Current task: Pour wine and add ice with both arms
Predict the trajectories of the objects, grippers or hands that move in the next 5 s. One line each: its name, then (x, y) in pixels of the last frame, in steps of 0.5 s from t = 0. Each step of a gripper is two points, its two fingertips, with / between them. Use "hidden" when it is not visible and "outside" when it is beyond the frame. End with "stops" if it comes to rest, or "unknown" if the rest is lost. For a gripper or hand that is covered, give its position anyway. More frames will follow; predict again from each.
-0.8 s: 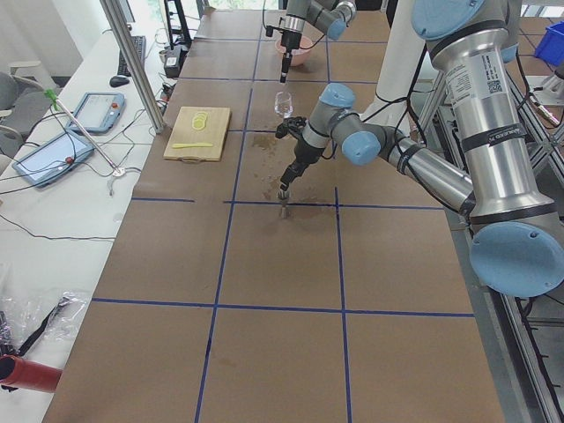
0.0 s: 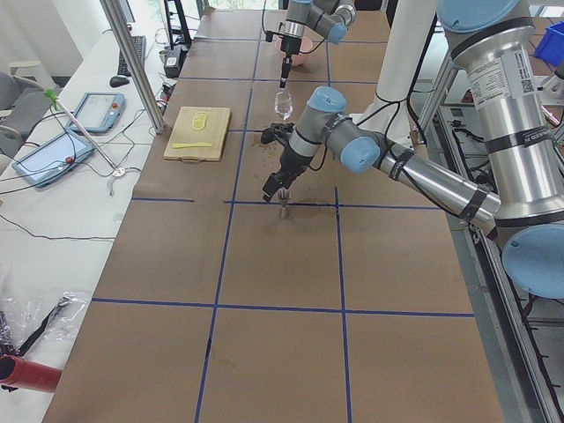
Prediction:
robot's left gripper: (266, 200)/(284, 188) (262, 204)/(281, 192) (247, 212)/(267, 200) (230, 217)/(252, 204) (224, 242)/(243, 220) (226, 258)/(242, 232) (226, 261)/(242, 234) (230, 271)/(245, 244) (234, 283)/(247, 254) (239, 298)/(249, 268) (242, 306)/(250, 275)
robot's right gripper: (282, 89)/(282, 89) (282, 87)/(282, 85) (283, 75)/(284, 71) (276, 59)/(278, 52) (269, 40)/(268, 30) (270, 25)/(265, 15) (271, 8)/(266, 1) (271, 6)/outside (272, 10)/(269, 3) (272, 4)/outside (272, 3)/outside

